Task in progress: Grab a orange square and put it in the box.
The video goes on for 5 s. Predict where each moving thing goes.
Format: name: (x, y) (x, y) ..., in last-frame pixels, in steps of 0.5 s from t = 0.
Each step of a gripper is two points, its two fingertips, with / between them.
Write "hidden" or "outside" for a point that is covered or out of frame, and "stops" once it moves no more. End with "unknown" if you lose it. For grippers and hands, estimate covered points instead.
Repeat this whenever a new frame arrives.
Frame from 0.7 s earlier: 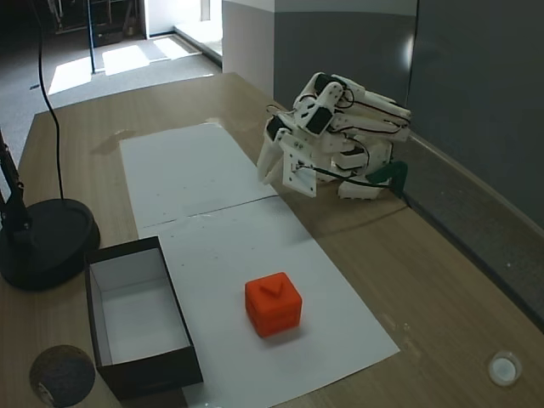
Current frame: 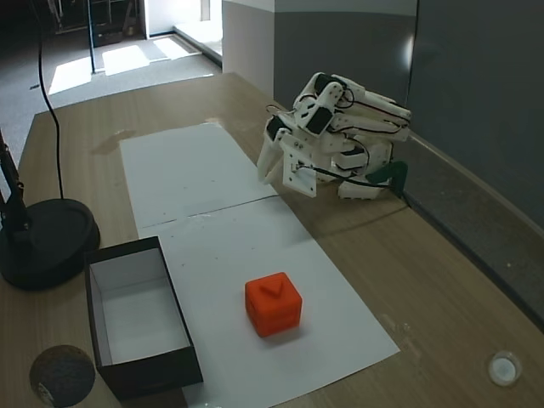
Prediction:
white robot gripper: (260, 179)/(266, 183) (244, 142)/(265, 169) (234, 129)/(269, 167) (251, 218)/(292, 218) (249, 282)/(288, 262) (252, 296)/(294, 268) (250, 300)/(292, 272) (245, 304)/(289, 275) (240, 307)/(285, 277) (235, 311)/(281, 280) (252, 319)/(281, 288)

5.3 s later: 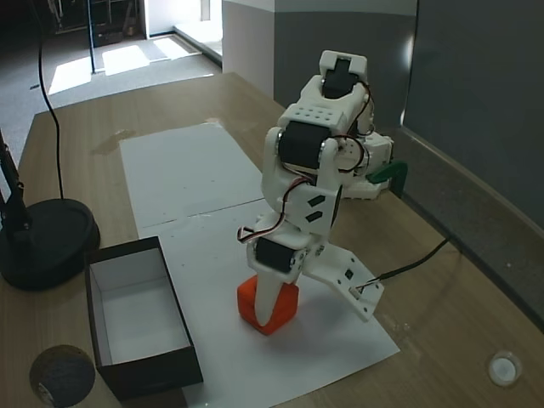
orange cube: (268, 303) (224, 260) (124, 212) (116, 240) (124, 239) (144, 302) (140, 329) (134, 339) stops
white robot gripper: (263, 324)/(280, 292) (214, 275)/(246, 252) (107, 208)/(155, 212) (94, 241)/(142, 239) (103, 242)/(148, 241) (85, 231)/(142, 247) (120, 106)/(147, 119) (184, 11)/(185, 17) (271, 3)/(270, 7) (272, 19)/(271, 25) (231, 117)/(232, 123)

